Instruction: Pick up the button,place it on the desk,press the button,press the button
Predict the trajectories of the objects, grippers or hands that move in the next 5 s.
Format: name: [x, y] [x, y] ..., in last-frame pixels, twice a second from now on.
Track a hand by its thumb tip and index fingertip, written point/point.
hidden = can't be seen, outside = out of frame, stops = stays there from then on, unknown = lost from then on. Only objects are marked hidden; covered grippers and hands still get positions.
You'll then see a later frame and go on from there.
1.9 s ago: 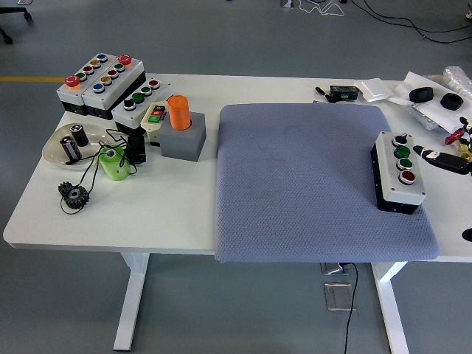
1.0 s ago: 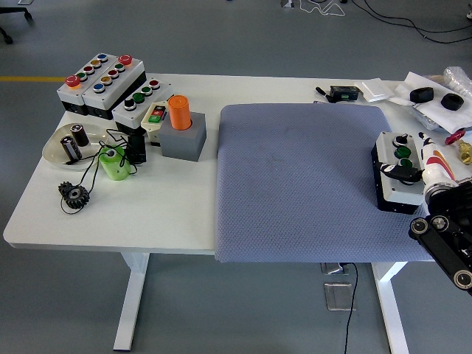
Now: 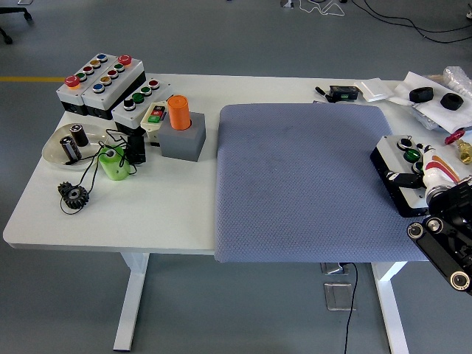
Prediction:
white four-button control box: [405, 176] [406, 179] [400, 176] [388, 166] [350, 164] [322, 174] [303, 188] [299, 197] [297, 205] [297, 207] [300, 204]
white and black robot hand: [387, 176]/[419, 146] [388, 178]/[420, 151] [383, 176]/[412, 148] [371, 169]/[394, 135] [335, 175]/[342, 131] [309, 190]/[305, 143] [294, 207]/[280, 160] [290, 217]/[274, 171] [289, 225]/[271, 179] [291, 227]/[271, 180] [298, 225]/[276, 175]

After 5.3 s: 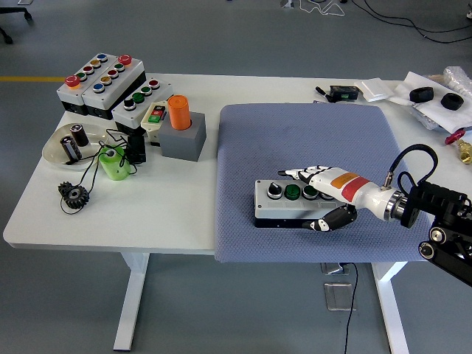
white and black robot hand: [303, 225]/[279, 173] [310, 199]/[296, 139] [334, 178]/[328, 136] [333, 190]/[328, 168] [331, 199]/[327, 182] [332, 206]/[329, 190] [330, 206]/[327, 191] [327, 197]/[324, 185] [318, 196]/[315, 185] [313, 200]/[310, 189] [313, 203]/[310, 191]

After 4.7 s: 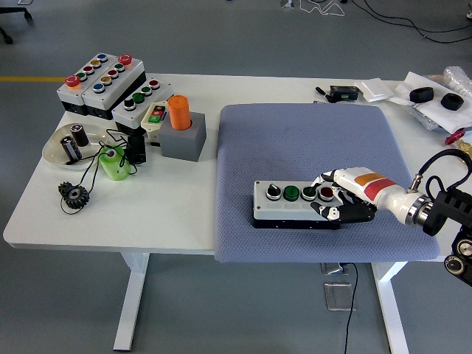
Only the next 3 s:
white and black robot hand: [311, 204]/[309, 191] [313, 201]/[311, 190] [385, 118]/[379, 93] outside outside outside outside

